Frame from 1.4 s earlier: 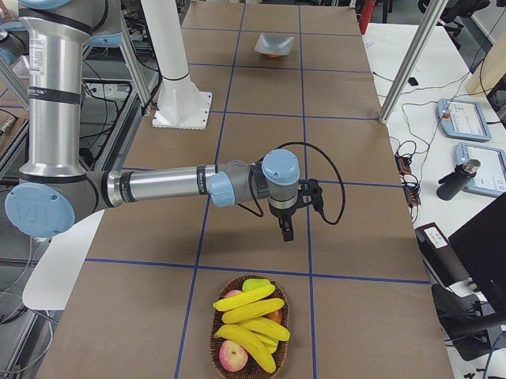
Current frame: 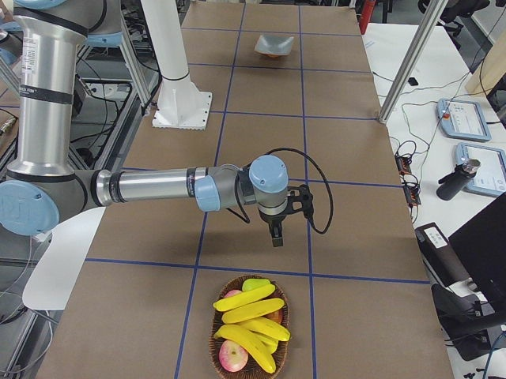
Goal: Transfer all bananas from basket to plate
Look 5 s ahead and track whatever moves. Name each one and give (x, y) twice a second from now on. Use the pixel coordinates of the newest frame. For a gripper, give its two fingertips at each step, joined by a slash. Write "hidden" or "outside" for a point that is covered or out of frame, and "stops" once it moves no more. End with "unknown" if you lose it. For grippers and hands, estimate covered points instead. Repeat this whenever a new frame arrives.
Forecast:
robot's right gripper: (271, 215)/(275, 242) (260, 215)/(263, 242) (255, 231)/(258, 257) (244, 246)/(249, 271) (235, 266)/(243, 290) (233, 277)/(241, 299) (235, 277)/(241, 300) (238, 280)/(243, 303) (238, 282)/(243, 302) (237, 286)/(242, 305) (237, 289)/(241, 306)

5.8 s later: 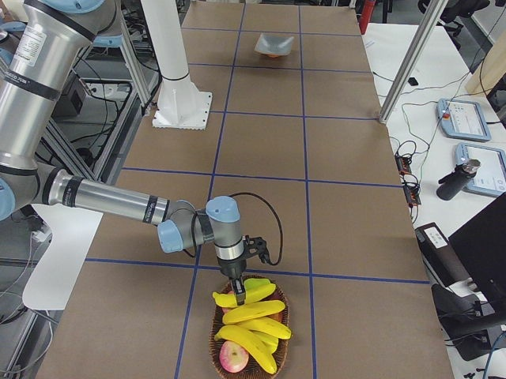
yellow banana: (244, 297) (248, 290) (265, 260) (283, 224) (293, 172) (303, 120) (298, 99) (294, 84) (291, 81) (288, 78) (288, 75)
robot's left gripper: outside outside outside outside/(296, 3) (309, 23)/(309, 27) (312, 39)/(314, 40) (304, 52)/(307, 51) (293, 67)/(296, 61) (291, 67)/(294, 59) (290, 71)/(292, 61) (286, 75)/(287, 65)
robot's right gripper: (239, 294)/(242, 303) (242, 287)/(246, 296) (249, 265)/(252, 274) (280, 222)/(283, 231) (298, 160)/(300, 168) (295, 118)/(296, 126) (287, 92)/(287, 100) (282, 82)/(282, 90) (277, 79)/(277, 87) (273, 74)/(273, 82) (273, 71)/(273, 80)

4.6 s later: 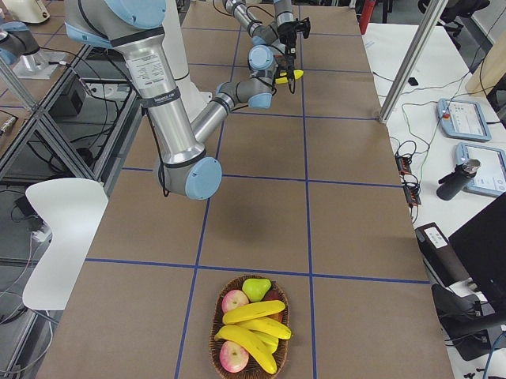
yellow banana: (288, 77) (288, 74) (289, 73) (288, 72) (287, 71) (285, 67) (282, 54) (280, 41) stops
robot's left gripper: (289, 72)/(291, 63) (284, 76)/(285, 67) (282, 79)/(283, 71) (281, 80)/(282, 75) (282, 80)/(283, 76) (293, 68)/(295, 65) (295, 46)/(295, 46) (284, 41)/(284, 41) (279, 41)/(279, 42) stops
robot's right gripper: (273, 73)/(273, 81) (274, 71)/(273, 79) (274, 70)/(274, 78) (274, 70)/(274, 79) (275, 73)/(274, 91) (285, 99)/(283, 121) (294, 127)/(290, 149) (295, 137)/(291, 159) stops

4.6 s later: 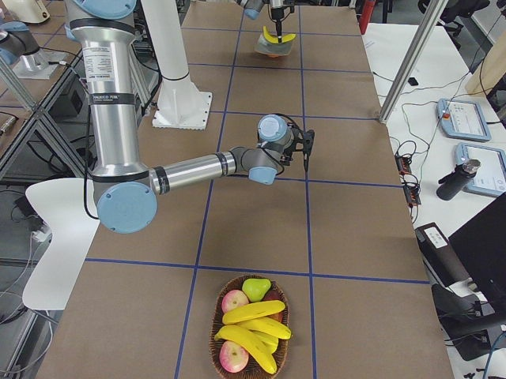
yellow banana: (254, 311) (254, 311) (254, 311) (254, 311) (254, 311) (254, 311) (254, 311) (254, 311) (254, 310) (256, 298) (258, 287)
yellow banana: (263, 325) (263, 325) (263, 325) (263, 325) (263, 325) (263, 325) (263, 325) (263, 325) (262, 325) (256, 321) (249, 317)
robot's left gripper: (279, 41)/(279, 43) (278, 42)/(278, 43) (278, 43)/(278, 45) (279, 43)/(279, 44) (287, 32)/(287, 33) (291, 24)/(290, 26) stops
robot's right gripper: (295, 137)/(291, 159) (295, 137)/(291, 159) (296, 137)/(291, 159) (300, 140)/(295, 162) (305, 179)/(303, 204) (289, 238)/(291, 266) (254, 281)/(260, 309) (242, 294)/(248, 323) (242, 299)/(247, 325) (245, 304)/(248, 317) (246, 291)/(248, 304)

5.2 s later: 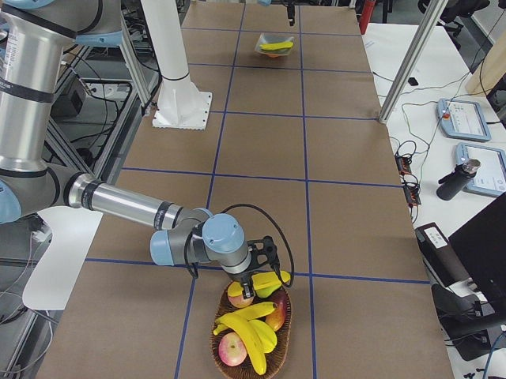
yellow banana: (259, 282) (278, 252) (291, 214) (300, 171) (310, 128) (311, 100) (305, 89) (299, 77) (298, 73) (299, 71) (300, 69)
robot's left gripper: (291, 24)/(290, 26) (292, 24)/(291, 26) (302, 26)/(303, 27) (309, 39)/(311, 39) (311, 48)/(313, 47) (308, 56)/(309, 55) (303, 62)/(303, 60) (300, 66)/(301, 64) (297, 69)/(298, 66) (295, 73)/(297, 70) (295, 73)/(296, 72)
robot's right gripper: (248, 281)/(251, 293) (260, 254)/(264, 266) (296, 205)/(298, 216) (315, 139)/(315, 149) (305, 103)/(304, 113) (294, 84)/(293, 93) (287, 76)/(287, 85) (285, 71)/(284, 79) (286, 68)/(285, 77) stops

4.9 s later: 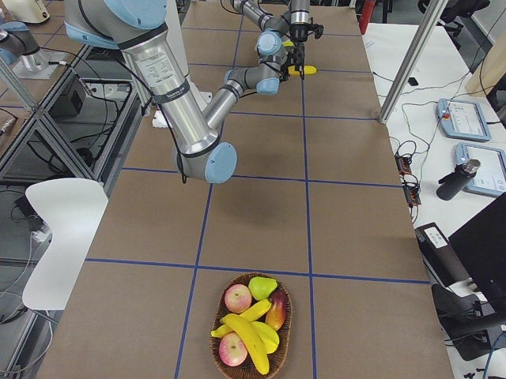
yellow banana: (300, 70) (297, 63) (294, 56) (290, 48) (286, 39) (282, 30) (280, 34) (278, 40) stops
robot's left gripper: (295, 73)/(296, 72) (294, 72)/(295, 71) (290, 61)/(292, 60) (291, 45)/(292, 46) (292, 33)/(293, 35) (281, 28)/(283, 32) (278, 34)/(279, 38) (279, 36)/(280, 40) (279, 31)/(282, 40) stops
robot's right gripper: (288, 66)/(288, 75) (284, 62)/(284, 79) (287, 79)/(286, 100) (293, 103)/(291, 124) (295, 114)/(292, 134) (295, 118)/(292, 138) (295, 119)/(292, 139) (295, 119)/(292, 139) (299, 122)/(296, 143) (302, 143)/(298, 165) (288, 198)/(284, 223)

